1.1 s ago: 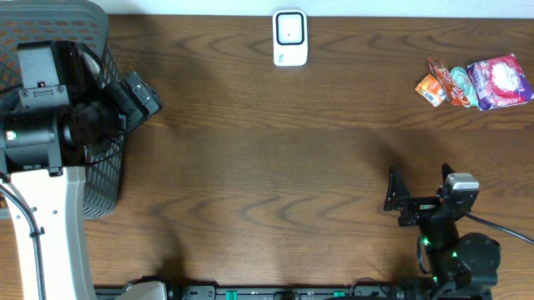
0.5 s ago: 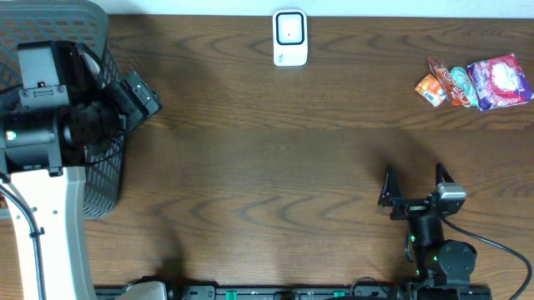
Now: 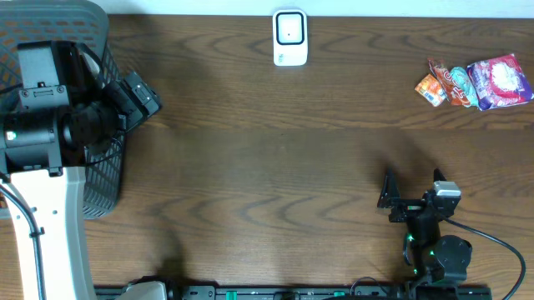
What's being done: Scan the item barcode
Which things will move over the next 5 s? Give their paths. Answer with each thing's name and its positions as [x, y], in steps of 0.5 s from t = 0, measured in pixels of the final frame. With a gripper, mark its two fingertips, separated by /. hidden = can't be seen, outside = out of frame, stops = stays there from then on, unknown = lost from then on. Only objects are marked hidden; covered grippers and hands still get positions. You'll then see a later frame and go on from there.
robot's left gripper: [119, 123]/[156, 94] [119, 123]/[156, 94] [119, 123]/[156, 94] [119, 123]/[156, 94] [119, 123]/[156, 94] [119, 123]/[156, 94] [119, 123]/[156, 95] [118, 139]/[159, 116] [128, 160]/[168, 144] [141, 175]/[179, 167] [144, 184]/[182, 176]

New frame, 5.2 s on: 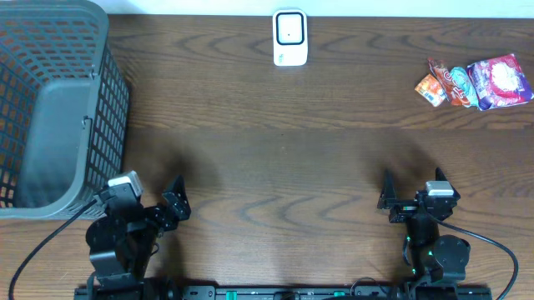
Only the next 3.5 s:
robot's left gripper: [142, 182]/[180, 175] [138, 162]/[179, 163] [147, 162]/[189, 167] [140, 171]/[183, 171] stops

